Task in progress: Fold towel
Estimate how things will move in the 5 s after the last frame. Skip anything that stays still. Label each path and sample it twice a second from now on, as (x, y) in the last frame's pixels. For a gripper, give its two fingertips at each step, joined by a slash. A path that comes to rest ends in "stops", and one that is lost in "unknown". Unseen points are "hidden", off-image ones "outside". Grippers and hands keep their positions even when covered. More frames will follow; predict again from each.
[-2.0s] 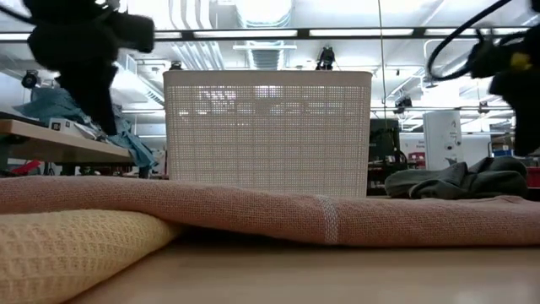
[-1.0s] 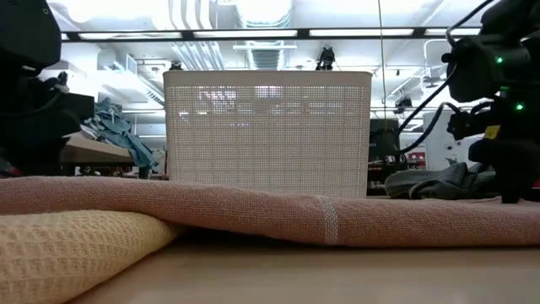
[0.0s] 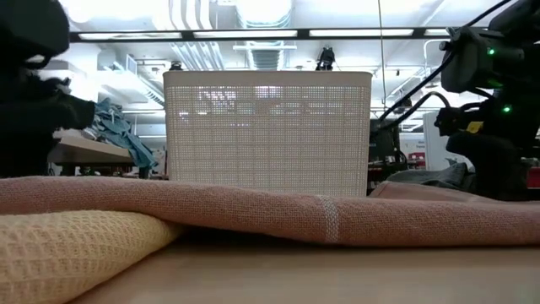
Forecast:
pink striped towel: (278, 211) (274, 211) (272, 209) (269, 206) (271, 189) (270, 172) (270, 148) (274, 189) (283, 194) (293, 207) (300, 215)
yellow waffle towel: (63, 250) (53, 250) (53, 250) (53, 250) (53, 250) (53, 250) hidden (49, 255) (49, 255) (53, 254) (56, 254)
left gripper: (19, 199)/(27, 198) (0, 167)/(2, 165) (2, 153)/(7, 151) (3, 121)/(7, 120) outside outside outside outside outside outside (0, 181)/(0, 180)
right gripper: (493, 203)/(501, 201) (481, 189)/(488, 187) (472, 181)/(479, 180) (465, 161)/(472, 162) (481, 94)/(489, 95) outside outside outside outside outside (508, 162)/(511, 160)

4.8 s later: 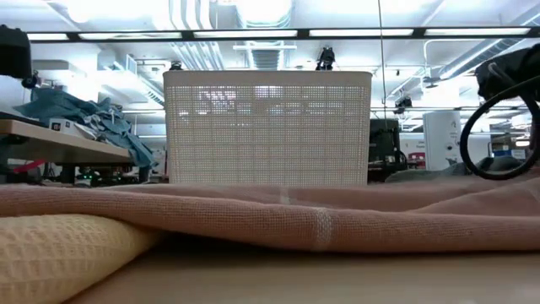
pink striped towel: (300, 215) (300, 215) (300, 215) (300, 215) (295, 218) (268, 217) (257, 217) (247, 219) (242, 219) stops
yellow waffle towel: (56, 254) (56, 254) (56, 254) (56, 254) (52, 252) (17, 249) (3, 247) (6, 248) stops
left gripper: (0, 177)/(0, 177) (0, 186)/(0, 184) (35, 127)/(42, 124) (197, 108)/(205, 103) (194, 207)/(206, 205) (137, 207)/(149, 205) (198, 171)/(210, 166) (234, 185)/(245, 182) (239, 210)/(251, 208) (272, 209)/(284, 206) (294, 199)/(306, 194)
right gripper: (538, 179)/(538, 177) (461, 137)/(467, 134) (437, 137)/(444, 140) (464, 148)/(472, 152) (532, 154)/(538, 154) (538, 168)/(538, 168) (538, 178)/(538, 178) outside outside (538, 190)/(538, 190) (524, 173)/(528, 174)

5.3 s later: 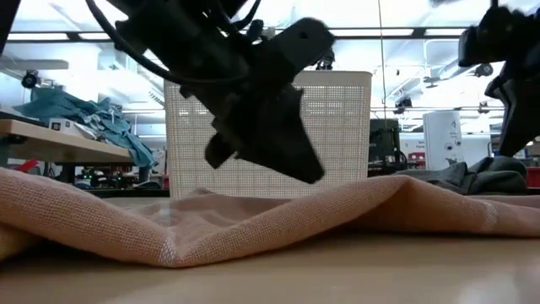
pink striped towel: (240, 221) (232, 228) (228, 223) (228, 223) (230, 224) (236, 226) stops
left gripper: (312, 183)/(323, 176) (310, 215)/(323, 209) (294, 215)/(306, 210) (294, 215)/(306, 210) (301, 203)/(313, 197) (288, 152)/(299, 141) (108, 138)/(118, 132) (3, 184)/(16, 177) (1, 196)/(14, 192) (6, 198)/(21, 195) (13, 198)/(20, 197)
right gripper: (500, 154)/(509, 156) (499, 186)/(509, 186) (438, 189)/(447, 189) (418, 198)/(431, 197) (409, 188)/(419, 188) (403, 194)/(412, 194) (398, 196)/(407, 196) (386, 188)/(394, 188) (391, 178)/(399, 177) (390, 191)/(400, 185) (380, 198)/(390, 197)

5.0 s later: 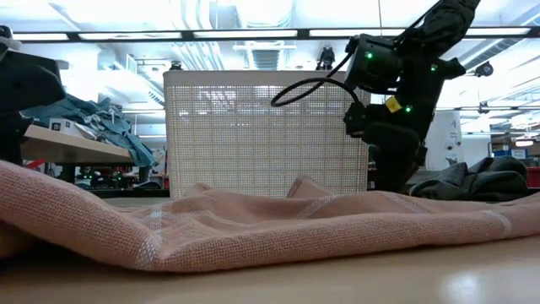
pink striped towel: (236, 226) (251, 223) (308, 186) (297, 207) (295, 209) (295, 209) (295, 209) (277, 187) (270, 152) (270, 158) (272, 187)
yellow waffle towel: (7, 240) (7, 241) (5, 250) (4, 264) (3, 266) (3, 266) (3, 266) (4, 267) stops
left gripper: (13, 198)/(20, 197) (24, 149)/(32, 146) outside outside outside outside outside outside outside outside outside
right gripper: (380, 198)/(390, 197) (400, 160)/(408, 159) (474, 51)/(483, 49) outside outside outside outside outside outside outside outside

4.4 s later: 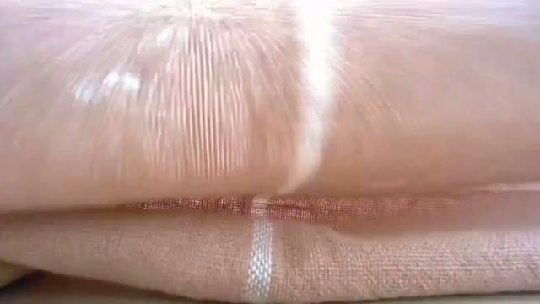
pink striped towel: (270, 152) (272, 181) (274, 210) (278, 218) (281, 215) (276, 221) (270, 226) (270, 226) (270, 226) (267, 225) (253, 221)
yellow waffle towel: (7, 272) (7, 269) (8, 267) (12, 261) (17, 255) (17, 255) (17, 255) (17, 255) (17, 255) (17, 253) (17, 247)
left gripper: outside outside outside outside outside outside (17, 57)/(26, 47) (186, 68)/(197, 60) (277, 114)/(288, 108) (278, 187)/(289, 180) (239, 195)/(249, 193)
right gripper: outside outside (532, 147)/(538, 148) (520, 149)/(528, 150) (499, 148)/(507, 149) (468, 127)/(475, 129) (436, 105)/(442, 109) (426, 96)/(435, 105) (438, 101)/(446, 107) (503, 144)/(512, 146) (520, 181)/(530, 179)

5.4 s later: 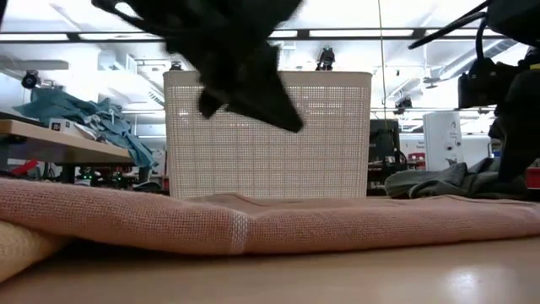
pink striped towel: (253, 221) (263, 221) (258, 222) (256, 222) (257, 222) (271, 214) (303, 195) (335, 177) (338, 160) (336, 153) (330, 149)
yellow waffle towel: (17, 247) (24, 248) (24, 247) (24, 247) (24, 247) (26, 248) (33, 251) (39, 254) (84, 257) (94, 258) (94, 258)
left gripper: (295, 133)/(303, 126) (374, 212)/(386, 209) (369, 211)/(381, 209) (366, 211)/(378, 209) (369, 212)/(381, 209) (345, 213)/(358, 211) (279, 214)/(293, 212) (214, 215)/(228, 213) (289, 190)/(300, 184) (281, 128)/(288, 123) (87, 109)/(95, 105)
right gripper: (500, 181)/(511, 177) (511, 201)/(525, 196) (506, 203)/(522, 197) (500, 205)/(518, 198) (488, 207)/(504, 200) (471, 181)/(481, 178) (456, 113)/(465, 113) (440, 46)/(450, 47) outside outside outside

